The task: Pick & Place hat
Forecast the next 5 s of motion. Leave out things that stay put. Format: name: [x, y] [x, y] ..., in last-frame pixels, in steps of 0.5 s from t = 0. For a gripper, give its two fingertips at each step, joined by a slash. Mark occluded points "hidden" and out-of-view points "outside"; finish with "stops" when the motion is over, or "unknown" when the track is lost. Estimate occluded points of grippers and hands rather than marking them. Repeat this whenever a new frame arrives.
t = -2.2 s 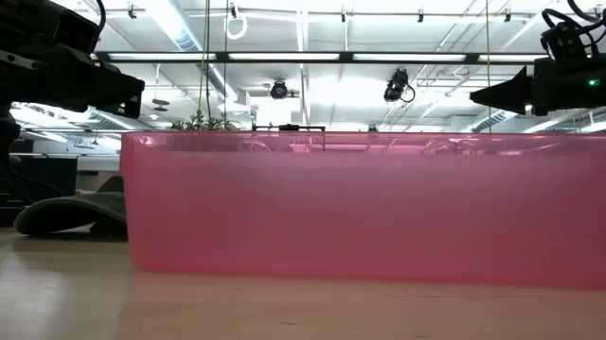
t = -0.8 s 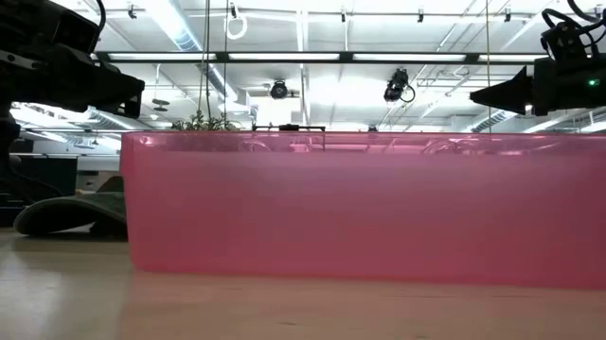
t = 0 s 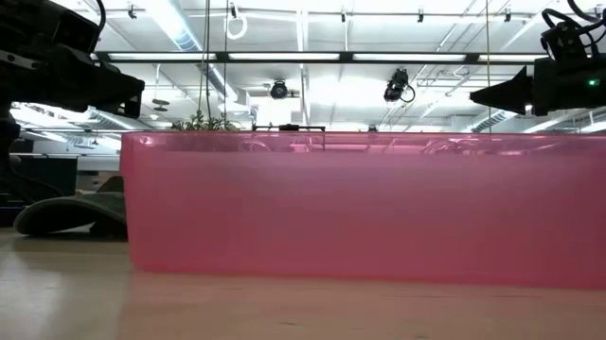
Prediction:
robot's right gripper: [467, 96]/[470, 98] [489, 27]/[490, 39] outside outside outside outside outside outside outside outside outside

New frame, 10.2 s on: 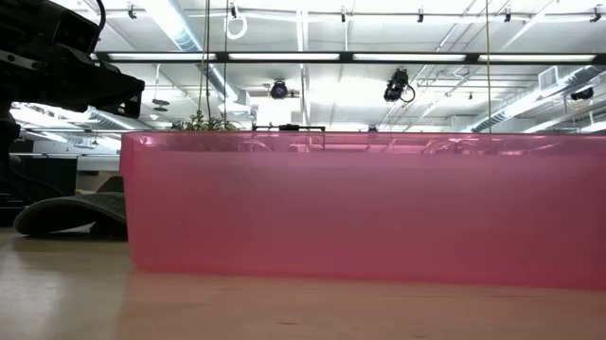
maroon baseball cap: hidden hidden [540, 19] [437, 55] [431, 111] [434, 151] [434, 142] [397, 172] [365, 217] stops
robot's right gripper: outside outside outside [405, 8]/[404, 7] [389, 62]/[388, 61] [382, 99]/[381, 98] [375, 86]/[374, 86] [360, 78]/[348, 71] [344, 69]/[325, 58] [351, 57]/[346, 52] [386, 54]/[390, 50]

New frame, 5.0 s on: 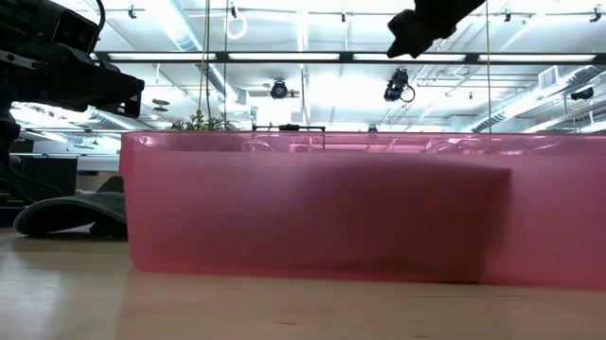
black baseball cap: hidden hidden hidden hidden hidden hidden hidden hidden [424, 140] [409, 91] [368, 81]
robot's right gripper: [388, 55]/[392, 52] [398, 113]/[400, 113] [412, 132]/[421, 131] [415, 170]/[431, 170] [413, 188]/[430, 190] [411, 205]/[427, 205] [428, 211]/[429, 210] [439, 181]/[440, 181] [443, 131]/[443, 131] [428, 89]/[428, 89] [388, 80]/[388, 80]

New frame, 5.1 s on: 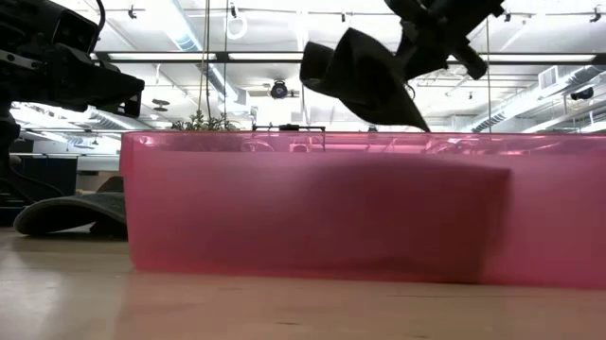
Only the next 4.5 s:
black baseball cap: [362, 80] [348, 129] [356, 153] [354, 170] [354, 174] [354, 174] [355, 178] [356, 183] hidden hidden
robot's right gripper: [384, 82]/[384, 82] [374, 125]/[374, 125] [383, 132]/[384, 132] [380, 133]/[387, 136] [353, 114]/[362, 120] [361, 104]/[363, 111] [388, 133]/[390, 135] [389, 185]/[392, 184] [378, 152]/[381, 155] [385, 143]/[391, 143]

